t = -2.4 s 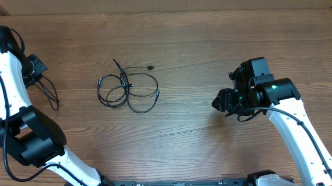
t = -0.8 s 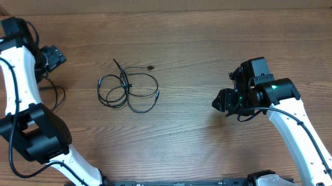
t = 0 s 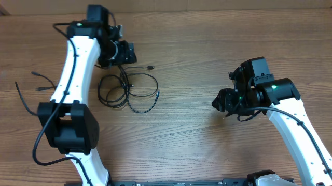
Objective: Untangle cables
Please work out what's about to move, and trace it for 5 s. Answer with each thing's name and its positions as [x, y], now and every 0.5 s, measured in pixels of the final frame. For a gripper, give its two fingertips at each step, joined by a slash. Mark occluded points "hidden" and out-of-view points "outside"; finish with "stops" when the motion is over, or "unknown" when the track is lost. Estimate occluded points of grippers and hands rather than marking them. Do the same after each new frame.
long black cable with silver plugs: [121, 90] [122, 90] [122, 90] [144, 50] [154, 41] [147, 79] [144, 108] [161, 87] [160, 69] [152, 66] [151, 65]
thin black cable with white tag: [134, 84] [134, 84] [134, 84] [157, 53] [168, 49] [161, 85] [156, 114] [168, 97] [169, 86] [162, 89] [164, 95]
robot's left gripper: [117, 63]/[135, 60] [122, 68]/[134, 66] [128, 68]/[128, 68] [145, 18]/[145, 18] [133, 34]/[133, 34] [143, 54]/[143, 54] [142, 71]/[142, 71] [166, 63]/[166, 63] [162, 44]/[162, 44] [146, 49]/[147, 49] [152, 45]/[152, 45]
robot's right gripper: [216, 106]/[229, 108] [216, 106]/[229, 108] [216, 106]/[229, 109] [215, 102]/[228, 104] [207, 93]/[218, 95] [208, 97]/[219, 99] [203, 99]/[215, 101] [181, 106]/[193, 106] [185, 106]/[191, 106] [179, 102]/[189, 104] [174, 98]/[181, 99]

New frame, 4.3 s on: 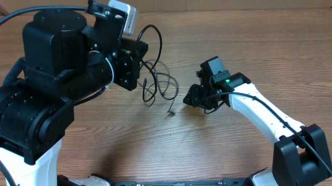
long black cable with silver plugs: [150, 65] [154, 67] [139, 57] [113, 49] [84, 55] [115, 59] [122, 74] [127, 76] [132, 75] [137, 74] [137, 73]
thin black cable with white tag: [162, 87] [161, 92] [175, 101] [185, 110] [166, 112] [164, 111] stops
robot's left gripper: [145, 47]/[145, 47] [148, 51]/[148, 51] [136, 32]/[136, 32] [57, 18]/[57, 18] [38, 16]/[38, 16] [86, 21]/[86, 21] [98, 30]/[99, 30] [119, 50]/[126, 50] [121, 59]/[130, 60] [112, 50]/[126, 52] [115, 57]/[129, 61]
robot's right gripper: [186, 101]/[195, 103] [172, 96]/[181, 97] [189, 102]/[197, 103] [212, 105]/[221, 107] [210, 101]/[223, 106] [179, 102]/[191, 102] [182, 105]/[194, 106] [183, 106]/[195, 107] stops

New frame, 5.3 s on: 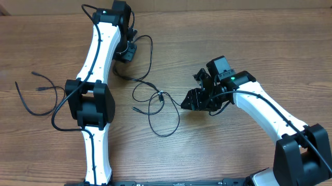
long black cable with silver plugs: [138, 73] [133, 73] [127, 75] [121, 81] [121, 81] [121, 81] [121, 81] [122, 81] [119, 72] [121, 51] [132, 39]
thin black cable with white tag: [164, 111] [160, 108] [158, 105] [158, 105] [158, 105] [158, 105] [158, 105] [158, 105] [156, 105] [151, 101] [147, 95]
robot's left gripper: [122, 60]/[124, 61] [121, 56]/[121, 56] [112, 14]/[114, 14] [99, 23]/[112, 25] [107, 51]/[107, 51] [69, 83]/[70, 83] [74, 81]/[75, 81] [87, 87]/[94, 86] [92, 60]/[92, 60] [101, 5]/[101, 5] outside
robot's right gripper: [185, 107]/[196, 108] [185, 107]/[197, 108] [173, 100]/[186, 98] [174, 102]/[187, 101] [177, 107]/[190, 106] [178, 109]/[191, 108] [178, 109]/[191, 108] [178, 109]/[191, 108] [175, 99]/[187, 98] [174, 96]/[187, 94] [170, 96]/[183, 94]

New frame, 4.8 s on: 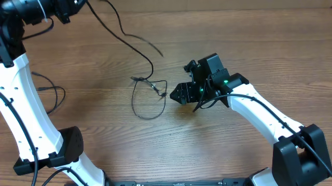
long black cable with silver plugs: [130, 39] [134, 40] [144, 44] [153, 44] [146, 34] [107, 39] [49, 66] [39, 84] [45, 86] [46, 93] [46, 93]
thin black cable with white tag: [149, 96] [145, 93] stops
robot's left gripper: outside outside outside outside outside outside outside outside outside/[13, 58] outside/[19, 55] [13, 88]/[35, 66]
robot's right gripper: [173, 97]/[187, 95] [168, 96]/[181, 94] [167, 96]/[178, 94] [159, 100]/[171, 97] [163, 101]/[176, 99] [169, 110]/[182, 108] stops

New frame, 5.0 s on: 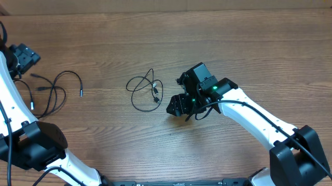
long black cable with silver plugs: [46, 93] [46, 93] [46, 93] [46, 93] [46, 93] [46, 91] [48, 85] [82, 61] [68, 74] [68, 73] [68, 71]
robot's left gripper: [13, 88]/[35, 66] [28, 104]/[49, 82] [33, 124]/[50, 97] [34, 129]/[44, 105] [14, 135]/[20, 113] [11, 128]/[14, 112] [22, 75]/[22, 75] [60, 48]/[60, 48] [22, 85]/[27, 69] [14, 106]/[22, 84] [25, 108]/[30, 97]

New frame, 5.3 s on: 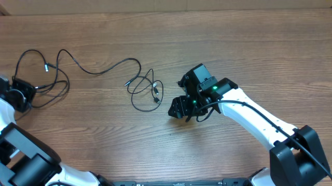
short black cable: [45, 90] [36, 78] [58, 93] stops
long black cable with silver plugs: [68, 70] [65, 71] [65, 71] [65, 71] [65, 71] [65, 71] [65, 71] [65, 71] [64, 72] [50, 71] [34, 73]
robot's left gripper: [35, 91]/[35, 91] outside/[2, 42] [29, 57]/[43, 40] [86, 65]/[110, 61] [95, 68]/[116, 62] [125, 55]/[146, 62] [128, 60]/[146, 68] [130, 70]/[144, 75] [136, 75]/[136, 76] [111, 45]/[111, 45] [41, 55]/[41, 55]

